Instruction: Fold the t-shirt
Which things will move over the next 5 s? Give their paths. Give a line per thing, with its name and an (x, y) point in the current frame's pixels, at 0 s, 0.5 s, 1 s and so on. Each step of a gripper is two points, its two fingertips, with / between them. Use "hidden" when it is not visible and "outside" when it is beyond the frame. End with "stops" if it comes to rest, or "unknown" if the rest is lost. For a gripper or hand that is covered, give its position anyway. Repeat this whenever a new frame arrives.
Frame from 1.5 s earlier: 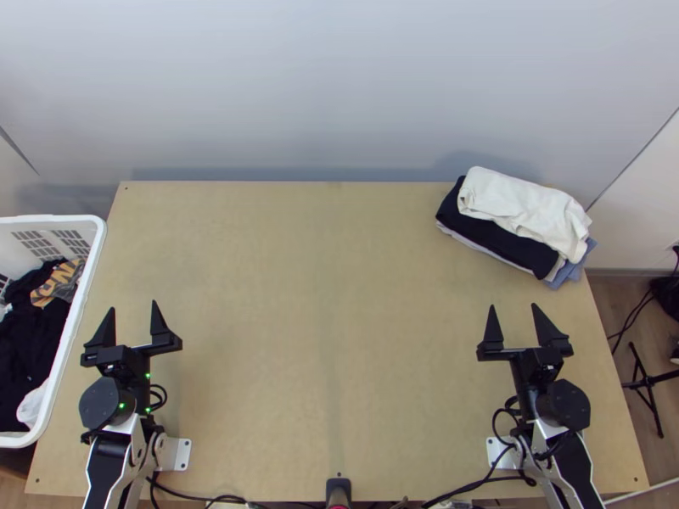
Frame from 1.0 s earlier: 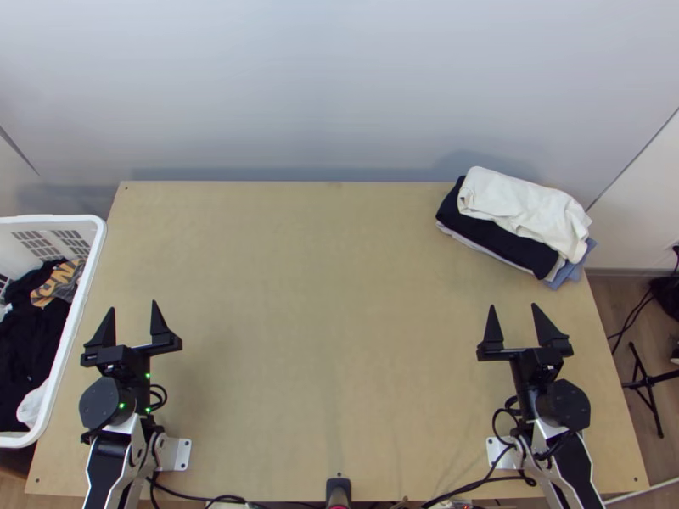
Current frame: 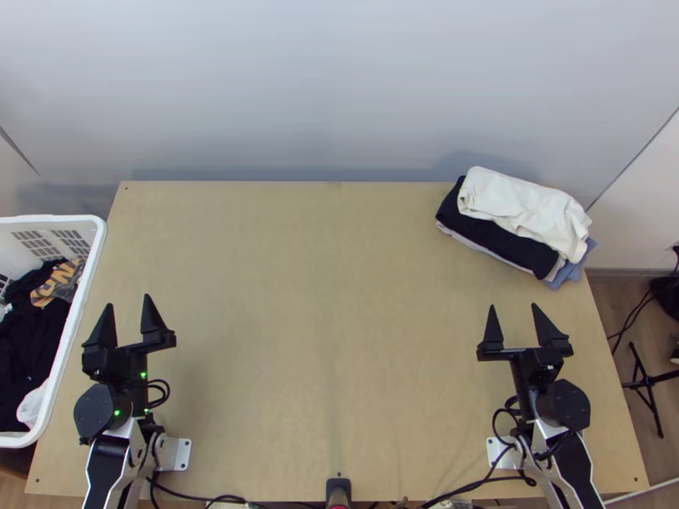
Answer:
black t-shirt: (29, 341) (29, 341) (29, 341) (29, 341) (29, 341) (29, 341) (29, 341) (40, 321) (69, 269) (98, 217) (185, 244)
robot's left gripper: (118, 304)/(156, 296) (74, 281)/(126, 276) outside/(35, 218) outside/(10, 252) outside/(23, 302) (15, 347)/(43, 326) (23, 360)/(45, 345) (3, 334)/(4, 333) outside (15, 161)/(17, 161) (190, 205)/(192, 206)

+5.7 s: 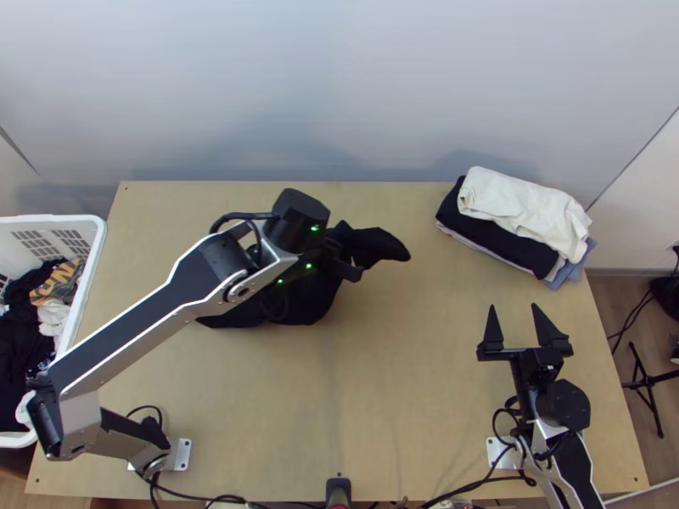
black t-shirt: (297, 278) (304, 233) (284, 235) (248, 282) (238, 291) (222, 291) (219, 291) stops
robot's left gripper: (340, 244)/(342, 245) (315, 189)/(317, 190) (226, 172)/(228, 172) (195, 237)/(196, 237) (160, 265)/(162, 265) (129, 288)/(131, 287) (131, 303)/(135, 302) (130, 260)/(164, 258) (224, 265)/(256, 281) (274, 281)/(289, 292) (265, 290)/(273, 296)

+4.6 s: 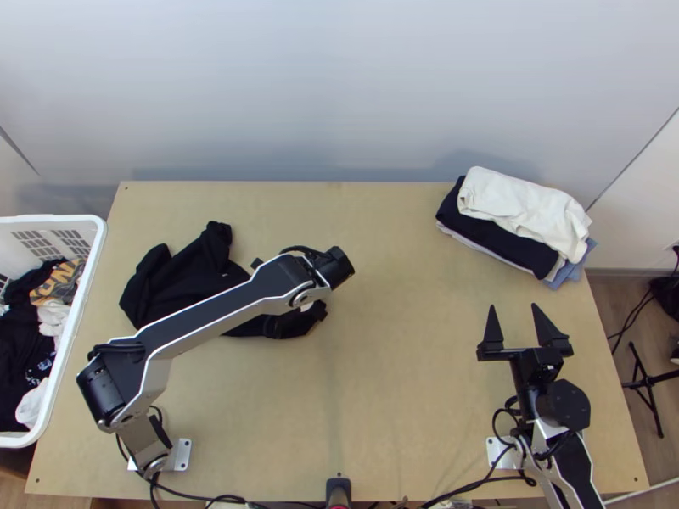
black t-shirt: (215, 291) (215, 291) (215, 291) (213, 296) (210, 304) (212, 308) stops
robot's left gripper: (276, 283)/(286, 290) (265, 293)/(268, 295) (227, 273)/(227, 273) (159, 327)/(159, 327) (154, 370)/(154, 370) (159, 372)/(159, 372) (161, 318)/(162, 318) (150, 263)/(175, 269) (108, 239)/(147, 228) (82, 276)/(119, 254) (91, 289)/(127, 266)
robot's right gripper: (488, 306)/(532, 303) (488, 306)/(532, 303) (488, 306)/(532, 303) (488, 306)/(532, 303) (488, 306)/(532, 303) (488, 306)/(532, 303) (488, 306)/(532, 303) (488, 306)/(532, 303) (488, 306)/(532, 303) (467, 313)/(507, 305) (461, 306)/(505, 292)

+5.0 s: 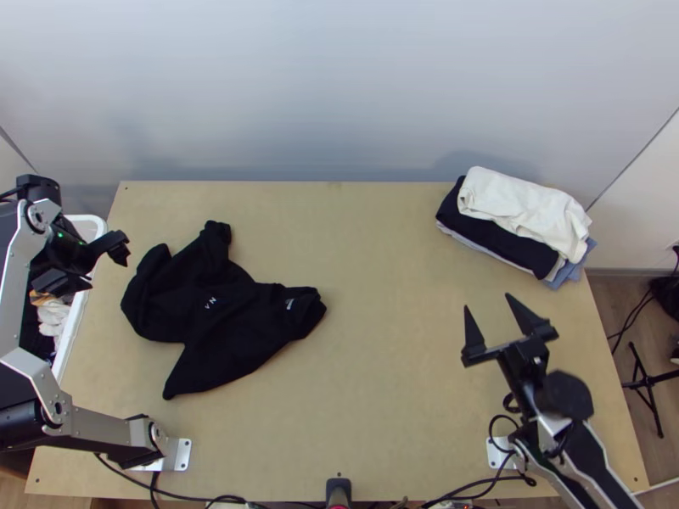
black t-shirt: (213, 311) (213, 311) (213, 311) (213, 311) (213, 311) (213, 311) (213, 310) (214, 306) (229, 294) (259, 285) (281, 279)
robot's left gripper: (91, 289)/(127, 266) (72, 280)/(110, 262) (33, 295)/(73, 277) (34, 295)/(73, 278) (39, 297)/(78, 281) (44, 301)/(82, 284) (46, 302)/(84, 286) (47, 299)/(85, 283) (72, 280)/(108, 264) (119, 281)/(154, 274) (145, 298)/(175, 301)
robot's right gripper: (461, 306)/(505, 292) (391, 274)/(429, 243) (287, 318)/(303, 271) (241, 350)/(253, 309) (236, 367)/(247, 333) (232, 370)/(243, 336) (232, 371)/(242, 341) (239, 330)/(239, 329) (317, 275)/(317, 275) (364, 252)/(364, 252) (405, 226)/(405, 226)

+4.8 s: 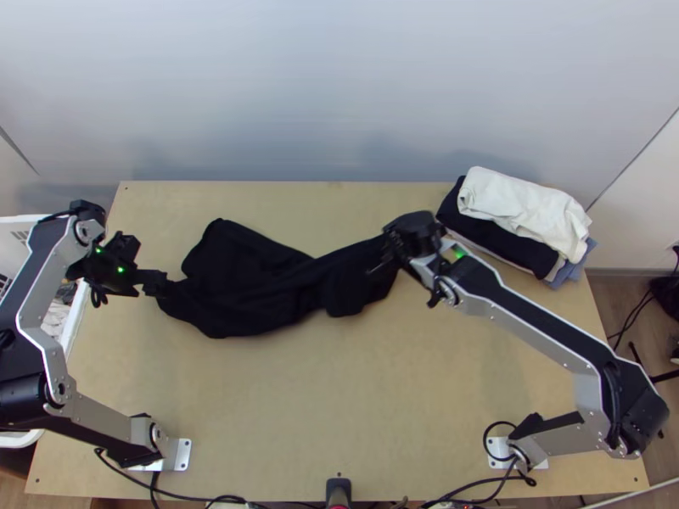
black t-shirt: (275, 280) (291, 277) (301, 275) (301, 273) (302, 269) (303, 265) (301, 266) (301, 266) (301, 266) (302, 266) (311, 257)
robot's left gripper: (138, 297)/(170, 298) (158, 307)/(186, 313) (184, 311)/(210, 319) (202, 299)/(205, 300) (209, 245)/(209, 245) (237, 219)/(251, 217) (210, 214)/(237, 207) (207, 237)/(232, 232) (209, 248)/(228, 245) (217, 246)/(226, 244) (212, 234)/(212, 234)
robot's right gripper: (388, 236)/(389, 236) (421, 219)/(422, 219) (424, 218)/(424, 218) (419, 220)/(419, 219) (416, 227)/(417, 227) (414, 235)/(415, 235) (412, 240)/(412, 240) (411, 241)/(411, 240) (410, 239)/(410, 239) (412, 239)/(412, 239) (432, 225)/(432, 225)

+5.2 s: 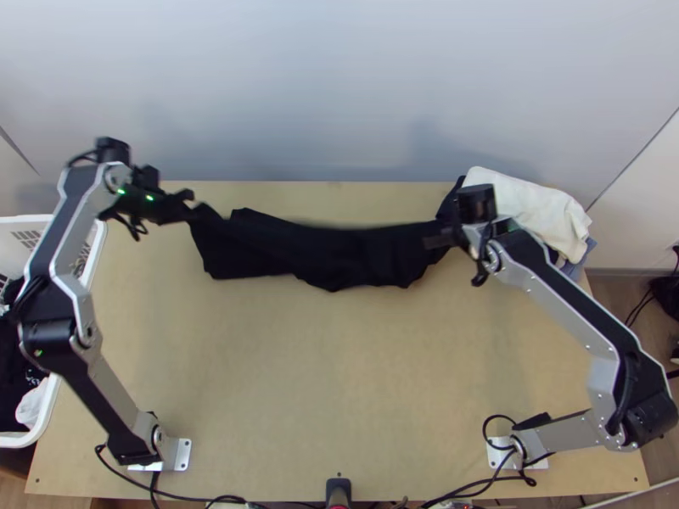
black t-shirt: (316, 250) (330, 219) (316, 172) (316, 214) (329, 302) (338, 334) stops
robot's left gripper: (195, 218)/(195, 218) (161, 176)/(161, 176) (86, 123)/(86, 123) (3, 145)/(3, 145) (123, 262)/(123, 262) (179, 279)/(179, 279) (184, 281)/(203, 269) (198, 251)/(204, 246) (230, 238)/(236, 232) (250, 247)/(257, 240) (247, 247)/(255, 241)
robot's right gripper: (455, 223)/(455, 223) (500, 207)/(500, 207) (545, 105)/(546, 105) (650, 118)/(650, 118) (552, 258)/(552, 258) (498, 268)/(499, 268) (489, 254)/(489, 254) (485, 260)/(485, 260) stops

